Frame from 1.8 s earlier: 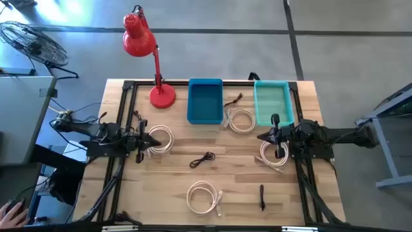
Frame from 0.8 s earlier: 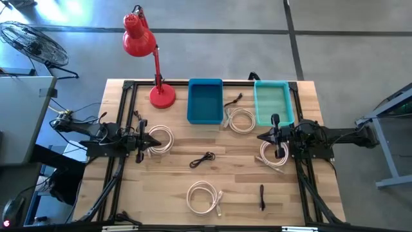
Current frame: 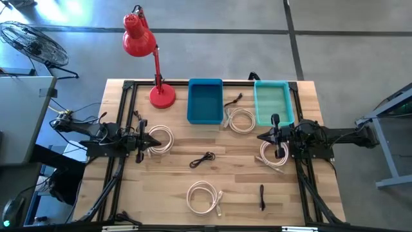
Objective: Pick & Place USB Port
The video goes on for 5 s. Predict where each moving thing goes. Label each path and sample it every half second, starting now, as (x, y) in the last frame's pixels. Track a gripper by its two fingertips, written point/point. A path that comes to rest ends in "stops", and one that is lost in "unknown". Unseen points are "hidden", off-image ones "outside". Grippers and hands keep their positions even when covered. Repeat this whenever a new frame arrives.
robot's left gripper: (162, 145)/(162, 145) (162, 145)/(162, 145) (162, 145)/(162, 145) (162, 145)/(162, 145) (162, 145)/(162, 145) (162, 143)/(162, 143) (162, 143)/(162, 143) (161, 144)/(161, 144) (162, 137)/(162, 137) (161, 133)/(161, 133) (161, 131)/(161, 133)
robot's right gripper: (257, 137)/(257, 137) (257, 137)/(257, 137) (257, 137)/(257, 137) (257, 137)/(257, 137) (257, 137)/(257, 137) (257, 136)/(257, 136) (257, 136)/(257, 136) (257, 137)/(257, 137) (257, 128)/(257, 128) (258, 125)/(258, 125) (262, 115)/(262, 115)

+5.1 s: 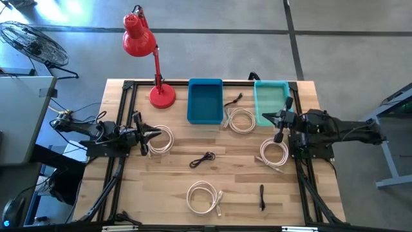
robot's right gripper: (261, 115)/(261, 115) (252, 111)/(253, 107) (243, 112)/(244, 107) (241, 115)/(242, 111) (238, 123)/(238, 119) (239, 124)/(239, 120) (240, 132)/(240, 128) (239, 133)/(239, 129) (241, 135)/(241, 132) stops

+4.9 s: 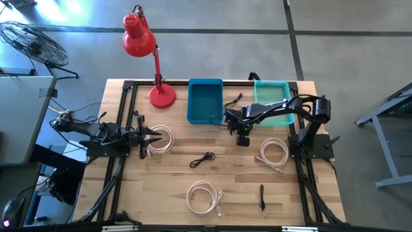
coiled white USB cable: (239, 118) (241, 117) (225, 121) (216, 129) (215, 136) (215, 139) (216, 139) (216, 139) (216, 139) (214, 140) (210, 139)
robot's left gripper: (162, 136)/(163, 139) (162, 136)/(162, 139) (157, 130)/(158, 133) (162, 131)/(162, 134) (181, 128)/(180, 136) (199, 131)/(197, 140) (206, 141)/(201, 149) (215, 140)/(211, 146) (219, 140)/(215, 147) (222, 138)/(219, 142) (220, 134)/(219, 137)
robot's right gripper: (242, 134)/(242, 134) (243, 131)/(243, 131) (229, 137)/(229, 136) (220, 146)/(220, 146) (222, 150)/(221, 150) (222, 154)/(222, 154) (223, 154)/(223, 154) (223, 154)/(223, 154) (223, 155)/(223, 155) (223, 155)/(223, 154) (223, 151)/(222, 147)

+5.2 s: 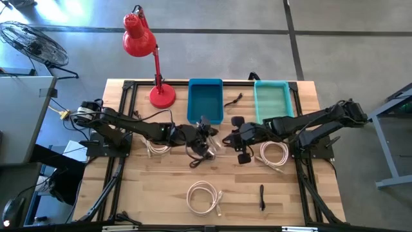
coiled white USB cable: (208, 137) (198, 122) (198, 103) (202, 99) (202, 101) (204, 108) (204, 108) (204, 108) (205, 108) (205, 107) (204, 103)
robot's left gripper: (219, 130)/(218, 132) (208, 112)/(207, 113) (207, 88)/(206, 90) (205, 83)/(205, 86) (204, 90)/(203, 93) (205, 96)/(205, 99) (206, 99)/(206, 102) (207, 99)/(206, 102) (206, 97)/(205, 103) (209, 94)/(208, 102) (211, 83)/(209, 91)
robot's right gripper: (225, 145)/(224, 141) (231, 133)/(232, 129) (232, 132)/(232, 129) (233, 132)/(234, 129) (233, 133)/(234, 129) (233, 134)/(234, 130) (235, 135)/(235, 132) stops

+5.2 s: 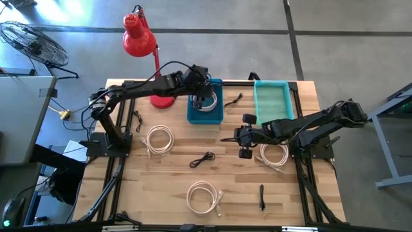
robot's left gripper: (211, 83)/(210, 91) (216, 90)/(214, 98) (227, 85)/(225, 93) (233, 88)/(231, 96) (234, 97)/(232, 104) (231, 107)/(226, 114) (205, 124)/(200, 131) (197, 139)/(191, 145) (184, 141)/(180, 148) (180, 143)/(176, 149) (184, 143)/(180, 149)
robot's right gripper: (234, 138)/(235, 135) (244, 132)/(245, 129) (254, 134)/(255, 130) (258, 139)/(259, 135) (259, 139)/(260, 135) (251, 141)/(251, 137) (243, 123)/(244, 120) (237, 110)/(237, 107) (234, 106)/(234, 103) (232, 103)/(232, 100) (230, 105)/(230, 102)

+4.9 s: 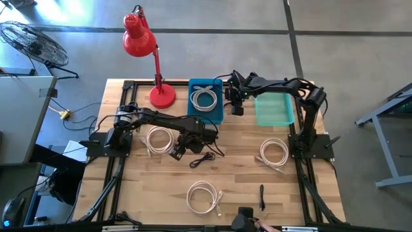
short black USB cable: (234, 101) (234, 101) (237, 105) hidden hidden (270, 105) (268, 103) (268, 103) (268, 103) hidden (268, 103)
robot's left gripper: (184, 143)/(179, 150) (184, 143)/(180, 149) (188, 142)/(184, 148) (180, 143)/(176, 149) (180, 144)/(176, 150) (180, 146)/(175, 152) (181, 146)/(176, 152) (176, 130)/(171, 137) (167, 129)/(164, 137) (160, 122)/(159, 131) (167, 137)/(165, 146)
robot's right gripper: (231, 104)/(231, 101) (231, 107)/(231, 106) (235, 103)/(235, 103) (249, 92)/(249, 92) (266, 90)/(266, 90) (267, 101)/(267, 101) (264, 102)/(267, 99) (251, 100)/(254, 96) (220, 119)/(217, 114) (218, 149)/(213, 142) (220, 136)/(220, 129)

